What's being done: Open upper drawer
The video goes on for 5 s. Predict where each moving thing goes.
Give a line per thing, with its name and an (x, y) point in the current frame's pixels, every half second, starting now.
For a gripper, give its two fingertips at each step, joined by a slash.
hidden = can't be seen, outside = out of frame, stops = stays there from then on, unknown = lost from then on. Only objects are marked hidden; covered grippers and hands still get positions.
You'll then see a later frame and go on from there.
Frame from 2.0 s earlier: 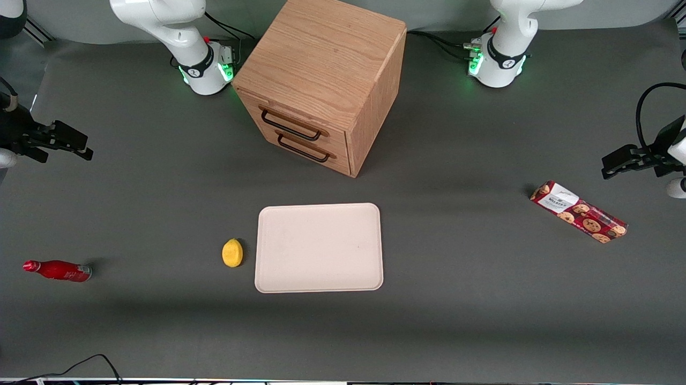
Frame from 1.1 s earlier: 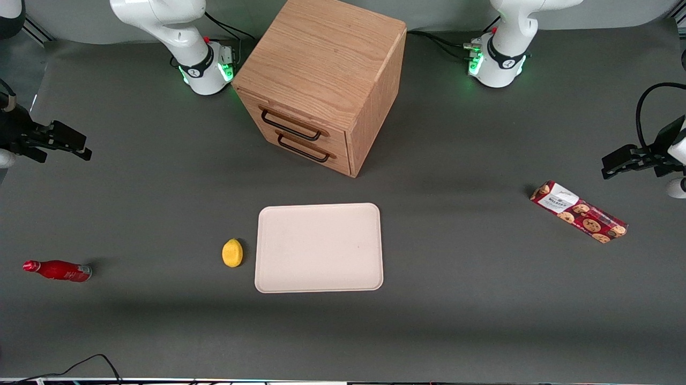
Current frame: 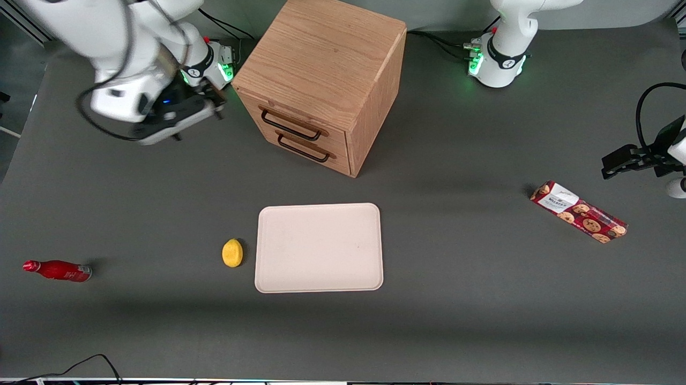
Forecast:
upper wooden drawer with black handle: (313, 88) (313, 88) (313, 88) (313, 88) (313, 88) (313, 88) (313, 88) (313, 88) (312, 91) (307, 99) (302, 107)
gripper: (179, 137)/(218, 117) (244, 118)/(275, 93) (251, 131)/(278, 104) (259, 141)/(285, 115) (269, 145)/(293, 121) (274, 146)/(295, 121) (274, 150)/(295, 125) (275, 151)/(295, 127) (272, 156)/(291, 132) (270, 164)/(289, 139) (265, 175)/(284, 150)

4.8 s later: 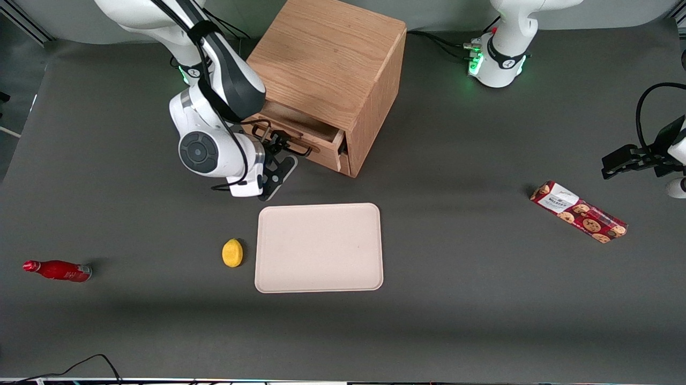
upper wooden drawer with black handle: (304, 104) (299, 114) (293, 125) (288, 135) (283, 143) (278, 152) (275, 157) (273, 160) stops
gripper: (267, 170)/(286, 146) (259, 185)/(278, 160) (253, 198)/(272, 173) (247, 208)/(266, 184) (240, 221)/(259, 196) (235, 230)/(254, 205) (229, 237)/(248, 212) (225, 243)/(243, 217) (223, 245)/(241, 218) (222, 245)/(240, 218) (209, 236)/(229, 206)

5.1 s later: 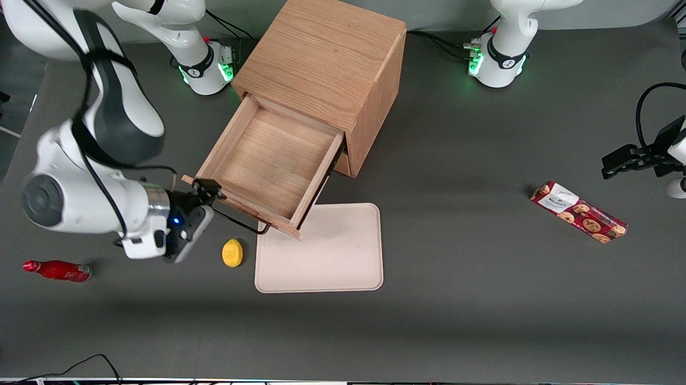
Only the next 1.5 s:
gripper: (202, 227)/(223, 197) (144, 183)/(179, 163) (86, 162)/(124, 155) (50, 157)/(92, 153)

